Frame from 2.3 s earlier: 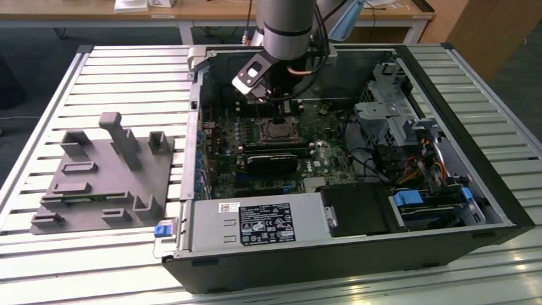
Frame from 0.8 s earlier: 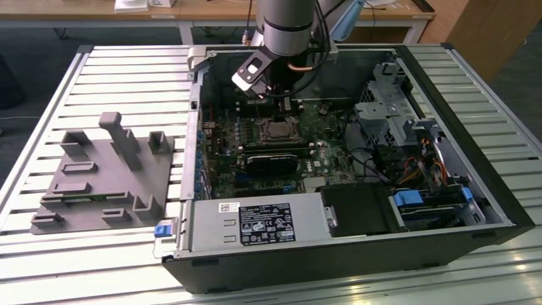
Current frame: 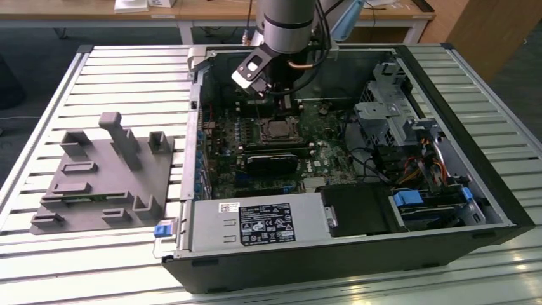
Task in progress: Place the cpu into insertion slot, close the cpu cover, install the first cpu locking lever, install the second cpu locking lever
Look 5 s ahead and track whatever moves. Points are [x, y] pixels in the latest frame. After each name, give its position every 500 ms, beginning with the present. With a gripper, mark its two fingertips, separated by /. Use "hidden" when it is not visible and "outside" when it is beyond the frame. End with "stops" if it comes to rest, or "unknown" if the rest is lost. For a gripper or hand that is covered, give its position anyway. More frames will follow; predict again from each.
gripper: [279, 125]/[279, 124] [279, 123]/[279, 123] [279, 122]/[279, 122] [279, 121]/[279, 120] [280, 119]/[279, 118] [280, 116]/[280, 115] stops

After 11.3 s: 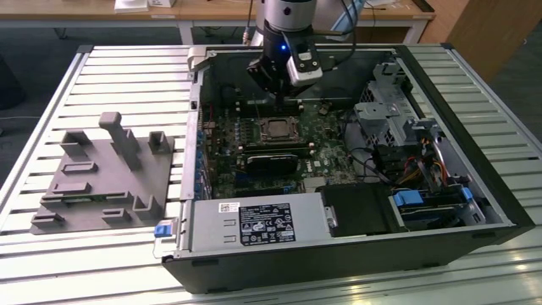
gripper: [279, 113]/[278, 112] [279, 113]/[278, 113] [279, 113]/[278, 113] [278, 110]/[277, 110] [278, 110]/[277, 110] [272, 110]/[271, 110] [263, 111]/[263, 111] [260, 111]/[259, 111] [256, 112]/[256, 112] [254, 111]/[253, 111] [251, 110]/[251, 110]

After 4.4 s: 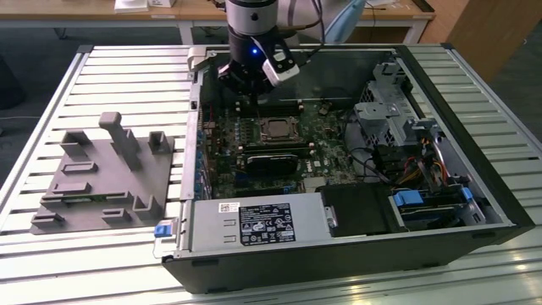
metal cpu locking lever: [257, 107] [257, 107] [257, 107] [257, 107] [261, 108] [267, 110] [272, 112] stops
gripper: [254, 111]/[254, 112] [252, 110]/[251, 110] [251, 109]/[250, 109] [250, 107]/[249, 107] [253, 106]/[252, 107] [261, 106]/[260, 106] [266, 107]/[265, 107] [266, 105]/[265, 105] [268, 105]/[268, 106] [270, 107]/[270, 107] [271, 109]/[270, 109]

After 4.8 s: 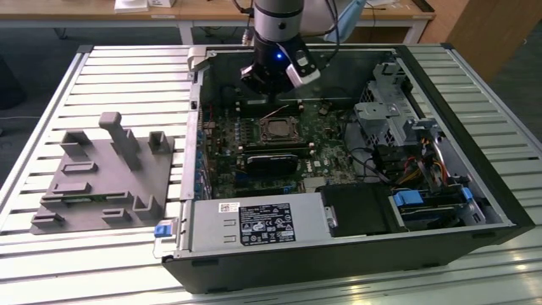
gripper: [271, 109]/[270, 109] [272, 110]/[271, 110] [273, 111]/[273, 111] [275, 112]/[274, 112] [276, 112]/[276, 112] [277, 112]/[277, 112] [279, 112]/[278, 112] [280, 112]/[280, 113] [282, 114]/[281, 114] [283, 115]/[282, 115] [283, 118]/[283, 118]

